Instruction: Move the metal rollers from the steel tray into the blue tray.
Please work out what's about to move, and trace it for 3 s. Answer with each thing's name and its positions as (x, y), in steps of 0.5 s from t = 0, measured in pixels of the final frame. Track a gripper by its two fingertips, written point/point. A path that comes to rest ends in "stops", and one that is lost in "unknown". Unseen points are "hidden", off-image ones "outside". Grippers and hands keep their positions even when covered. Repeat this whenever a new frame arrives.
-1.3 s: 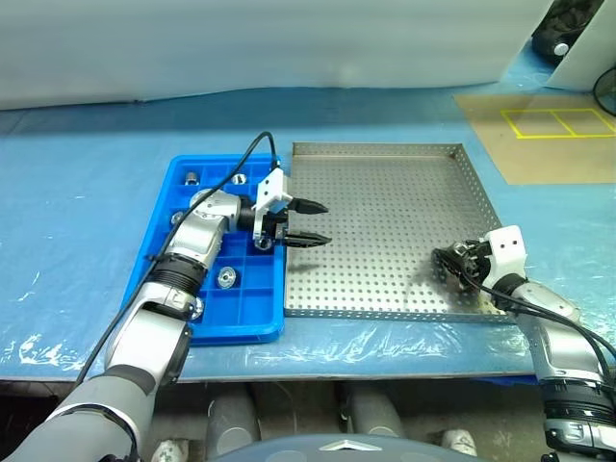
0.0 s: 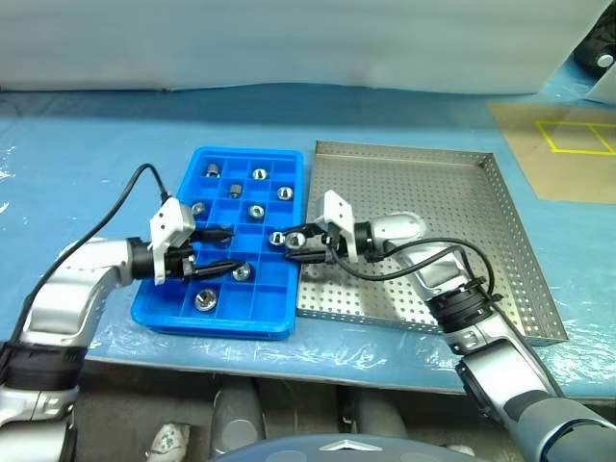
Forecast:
metal roller: (295, 241) (280, 273) (272, 290) (268, 295) (263, 300) stops
left gripper: (234, 233)/(245, 263) (215, 255)/(226, 286) (222, 252)/(235, 283) (264, 222)/(274, 251) (306, 192)/(314, 218) (312, 199)/(318, 227) (300, 200)/(307, 227)
right gripper: (281, 233)/(284, 256) (265, 268)/(271, 291) (282, 271)/(285, 295) (343, 235)/(332, 258) (404, 199)/(380, 220) (415, 197)/(388, 217) (399, 195)/(374, 214)

